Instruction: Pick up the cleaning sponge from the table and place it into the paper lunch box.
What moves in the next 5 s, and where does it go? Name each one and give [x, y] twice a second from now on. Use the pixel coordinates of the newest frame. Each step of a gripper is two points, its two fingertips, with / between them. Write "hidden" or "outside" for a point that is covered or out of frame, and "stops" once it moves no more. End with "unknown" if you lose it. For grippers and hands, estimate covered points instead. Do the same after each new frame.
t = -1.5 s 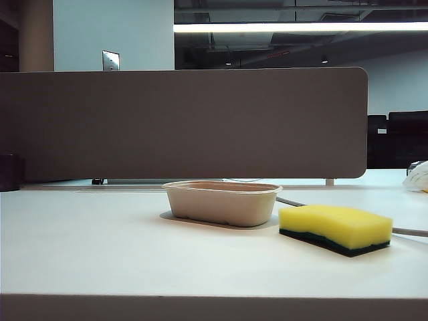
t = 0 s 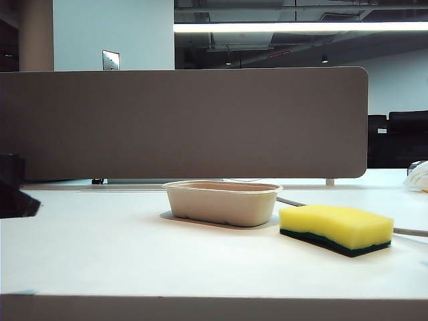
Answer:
yellow and green sponge: [336, 229] [336, 229] [336, 229] [280, 120] [234, 185] hidden hidden hidden hidden hidden hidden
robot's left gripper: [37, 207]/[37, 207] [37, 206]/[37, 206] [37, 206]/[37, 206] outside outside outside outside outside stops
robot's right gripper: outside [336, 134]/[386, 146] [319, 237]/[358, 236] [292, 110]/[294, 111] [209, 163]/[243, 170] [233, 111]/[234, 112] [267, 43]/[269, 44] [331, 26]/[334, 27] [361, 50]/[364, 51] [364, 57]/[367, 57] outside

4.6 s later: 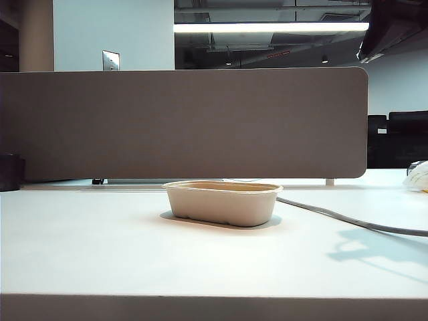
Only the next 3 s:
robot's right gripper: [366, 56]/[369, 56] outside outside outside stops

